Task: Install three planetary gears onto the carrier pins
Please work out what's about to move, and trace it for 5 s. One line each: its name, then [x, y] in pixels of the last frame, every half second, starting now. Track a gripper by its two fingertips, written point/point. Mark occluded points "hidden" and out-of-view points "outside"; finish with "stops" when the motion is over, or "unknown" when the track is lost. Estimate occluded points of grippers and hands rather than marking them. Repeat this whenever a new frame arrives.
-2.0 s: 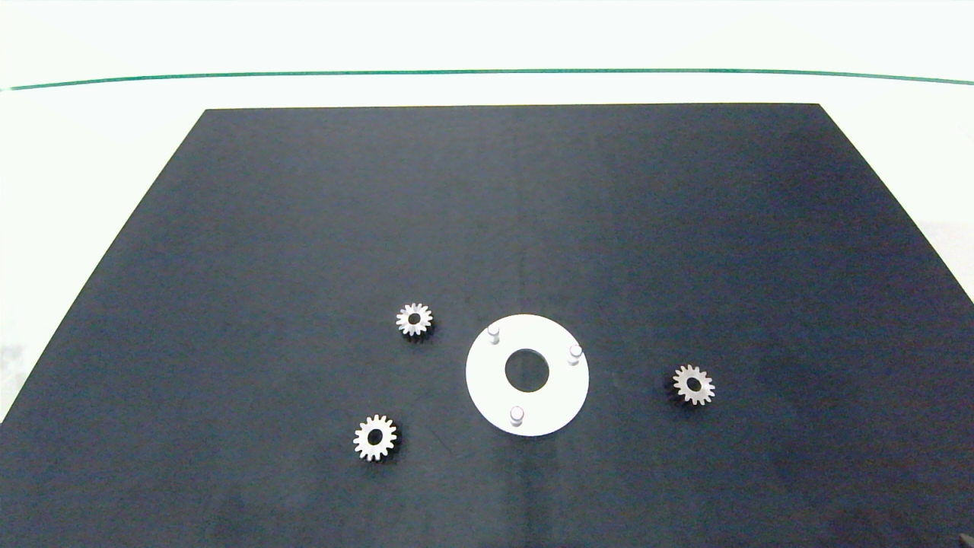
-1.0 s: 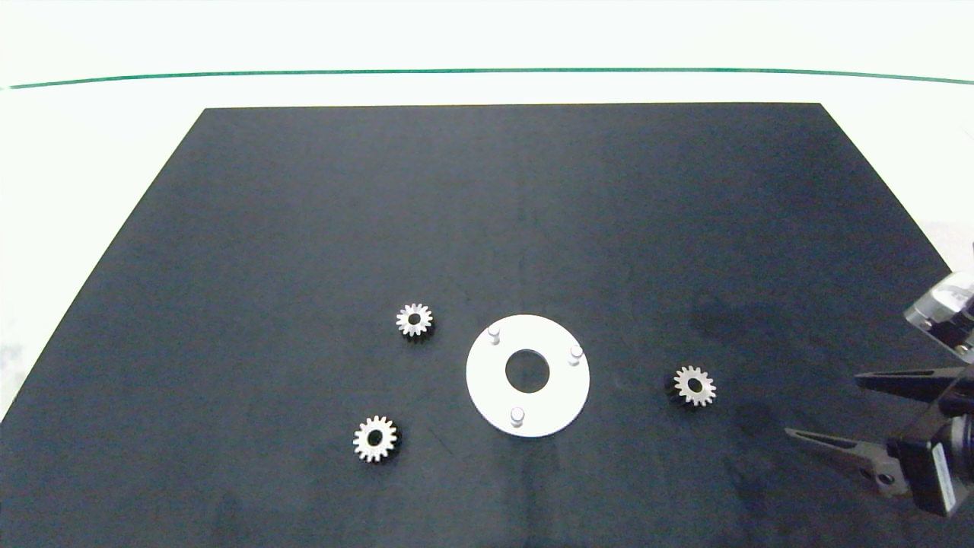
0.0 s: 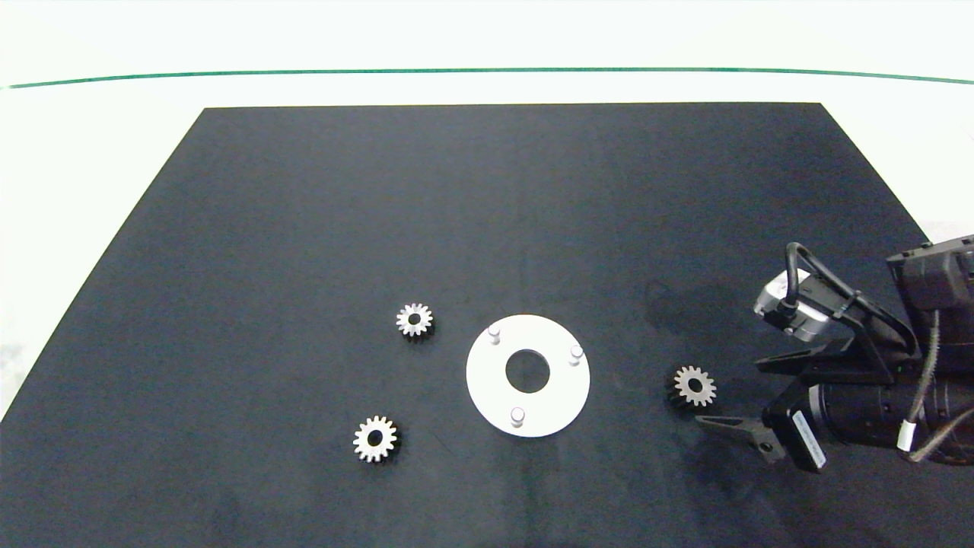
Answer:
small silver gear: [694, 385] [694, 385] [694, 385] [694, 385] [694, 385] [693, 384] [691, 385] [688, 386] [690, 388] [702, 386] [676, 366]
robot's right gripper: [704, 415]/[763, 361] [681, 410]/[738, 357] [674, 408]/[731, 355] [666, 412]/[721, 361] [665, 399]/[711, 356] [667, 404]/[705, 368] [670, 400]/[698, 373] [673, 395]/[693, 376] [679, 395]/[690, 384] [689, 389]/[698, 380] [685, 346]/[695, 335]

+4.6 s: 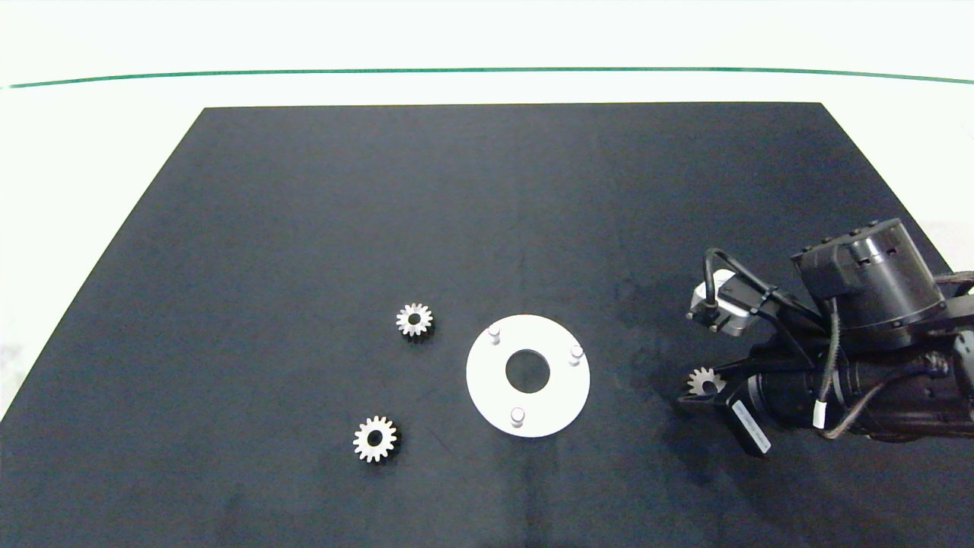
small silver gear: [705, 385] [669, 361] [633, 337] [604, 326] [589, 339] [581, 342] [577, 346] [575, 350] stops
robot's right gripper: [695, 388]/[704, 378] [676, 338]/[686, 328] [628, 333]/[638, 322] [596, 331]/[605, 320] [586, 344]/[595, 333] [577, 345]/[586, 334] [571, 347]/[580, 336] [570, 348]/[578, 337] [546, 381]/[598, 317] [548, 382]/[600, 318] [612, 385]/[673, 315]

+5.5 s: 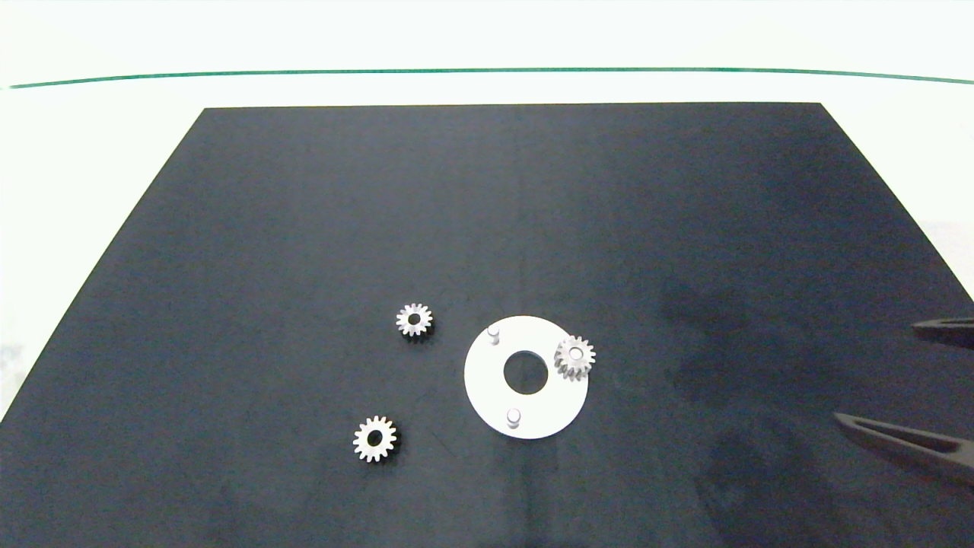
robot's left gripper: outside outside [2, 541]/outside [104, 491]/outside [204, 454]/outside [282, 432]/[341, 525] [326, 425]/[383, 514] [346, 412]/[402, 494] [350, 408]/[406, 483] [354, 413]/[400, 476] [361, 414]/[398, 465]
robot's right gripper: [859, 412]/[940, 328] outside outside stops

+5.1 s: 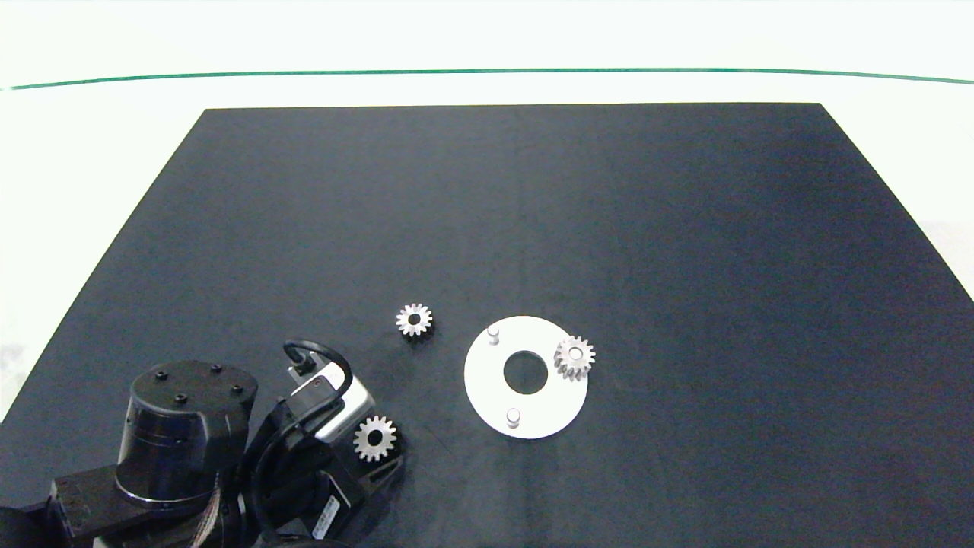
small silver gear: [376, 438] [376, 438] [376, 438] [378, 436] [385, 431] [426, 423] [464, 420] [482, 422] hidden hidden hidden
robot's left gripper: [361, 417]/[396, 465] [365, 424]/[392, 460] [371, 434]/[389, 459] [376, 438]/[386, 451] [384, 436]/[391, 445] [422, 429]/[428, 440] [461, 417]/[468, 428] [491, 425]/[498, 436] [522, 418]/[529, 429] [525, 421]/[531, 432] [517, 416]/[524, 427]

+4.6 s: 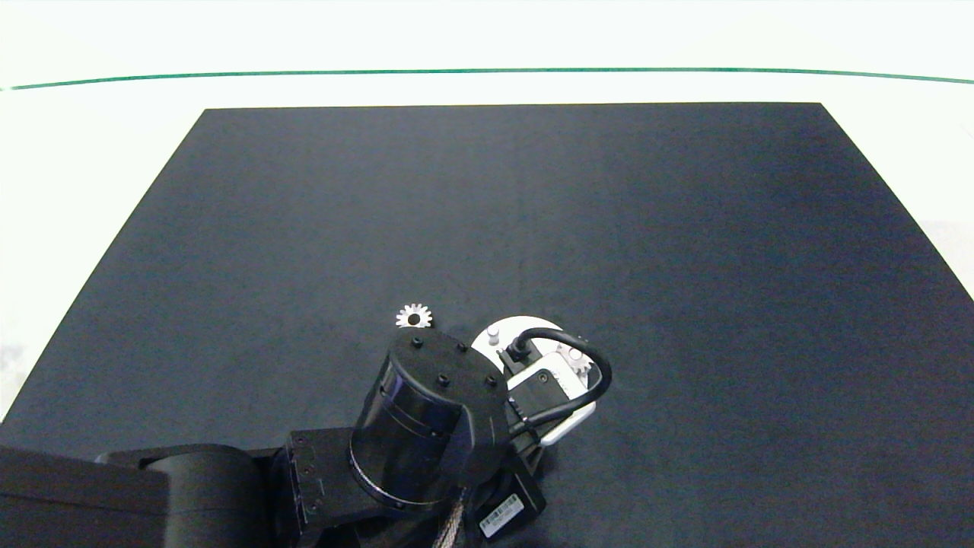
robot's left gripper: [524, 421]/[530, 432] [515, 414]/[521, 425] [512, 416]/[519, 427] [516, 419]/[522, 429] [517, 420]/[523, 431] [494, 382]/[548, 475] [477, 377]/[532, 474] [404, 303]/[469, 390] [392, 296]/[452, 368] [396, 300]/[451, 365] [396, 296]/[448, 357]

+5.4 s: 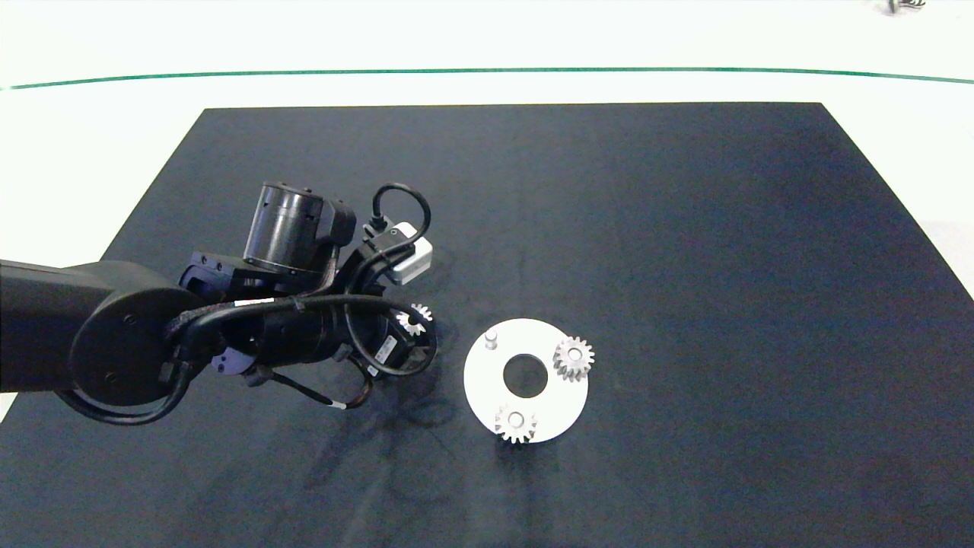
small silver gear: [414, 320] [414, 320] [415, 319] [415, 318] [416, 318] [416, 318] [417, 318] [418, 318] [425, 317] [460, 323] [487, 329]
robot's left gripper: [385, 293]/[435, 352] [389, 295]/[438, 352] [398, 303]/[439, 351] [404, 304]/[437, 343] [408, 309]/[434, 339] [412, 315]/[430, 337] [416, 319]/[427, 332] [417, 323]/[423, 329] [426, 319]/[432, 326] [461, 326]/[467, 334] [488, 333]/[494, 341]

